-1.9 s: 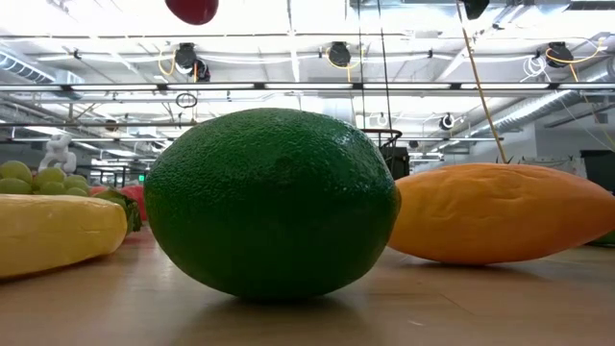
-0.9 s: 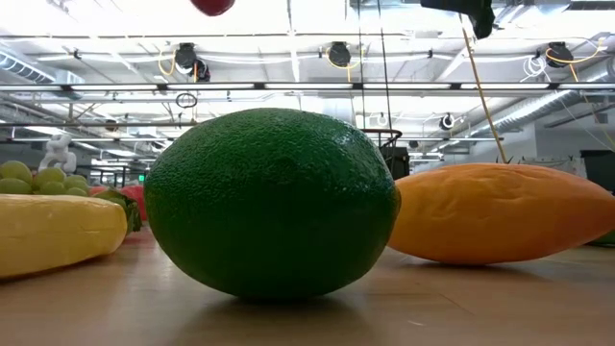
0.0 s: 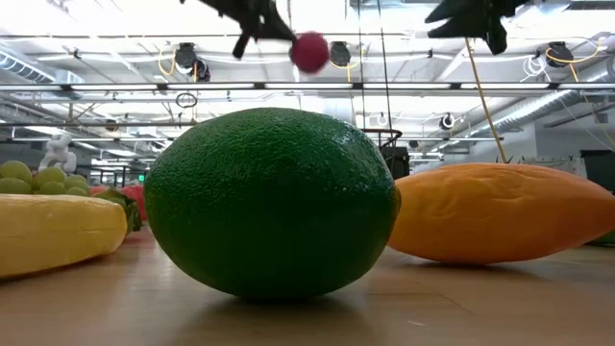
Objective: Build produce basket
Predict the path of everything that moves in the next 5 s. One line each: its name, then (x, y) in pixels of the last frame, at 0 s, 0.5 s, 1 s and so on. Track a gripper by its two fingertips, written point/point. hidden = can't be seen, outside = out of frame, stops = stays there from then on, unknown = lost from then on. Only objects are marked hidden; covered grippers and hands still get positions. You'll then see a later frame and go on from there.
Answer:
robot's left gripper: (297, 41)/(297, 41) (281, 114)/(281, 113) (280, 161)/(283, 160) (268, 135)/(280, 130) (232, 88)/(241, 82) (218, 84)/(226, 78) (220, 79)/(229, 73) (226, 75)/(236, 68) (232, 72)/(242, 65) stops
robot's right gripper: (425, 24)/(429, 35) (444, 50)/(448, 55) (456, 35)/(459, 41) (454, 36)/(458, 45) (412, 50)/(420, 61) (422, 91)/(427, 98) (428, 125)/(424, 136) (436, 150)/(431, 163) (450, 183)/(449, 190) (456, 192)/(464, 193) (455, 161)/(469, 164)

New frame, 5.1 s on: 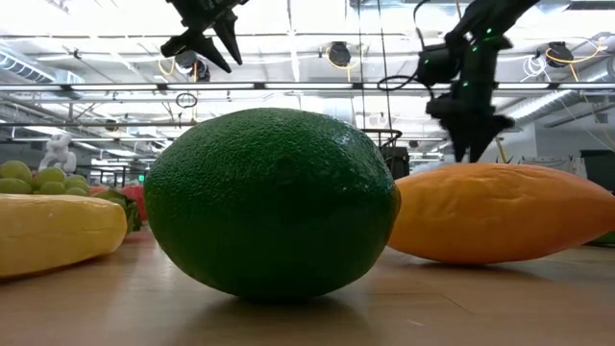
dark red apple: hidden hidden hidden hidden hidden hidden hidden hidden hidden (416, 128) (390, 42)
robot's right gripper: (463, 157)/(476, 159) (483, 177)/(505, 179) (482, 188)/(505, 192) (486, 181)/(510, 186) (487, 193)/(512, 199) (491, 194)/(507, 198) (495, 195)/(501, 197) (488, 193)/(489, 193) (453, 175)/(453, 175) (414, 115)/(414, 116) (392, 10)/(392, 10)

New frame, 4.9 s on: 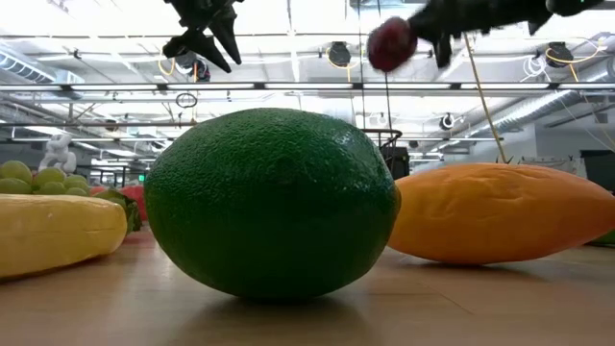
dark red apple: (391, 44) (386, 26) (381, 7) (380, 0) hidden hidden hidden hidden hidden hidden (339, 12)
robot's left gripper: (231, 72)/(240, 65) (232, 71)/(241, 63) (232, 64)/(240, 54) (221, 65)/(229, 55) (221, 58)/(232, 47) (213, 31)/(227, 19) (208, 22)/(222, 9) (216, 34)/(226, 23) (218, 43)/(226, 32) (188, 46)/(195, 37) (168, 63)/(175, 58)
robot's right gripper: (393, 25)/(393, 25) outside outside outside outside outside outside outside outside outside outside

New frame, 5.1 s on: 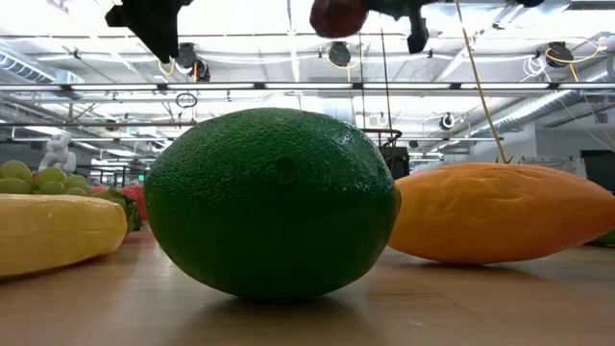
dark red apple: (339, 12) (337, 94) (341, 119) (344, 134) hidden hidden hidden hidden hidden hidden hidden
robot's left gripper: (168, 64)/(176, 59) (167, 67)/(177, 62) (168, 68)/(179, 64) (169, 68)/(180, 64) (168, 68)/(178, 64) (158, 68)/(165, 64) (160, 68)/(165, 65) (164, 66)/(170, 61) (190, 38)/(200, 26) outside outside
robot's right gripper: (356, 6)/(356, 6) (336, 71)/(336, 71) (333, 102)/(333, 102) (336, 109)/(337, 109) (334, 105)/(337, 110) (347, 11)/(350, 28) outside outside outside outside outside

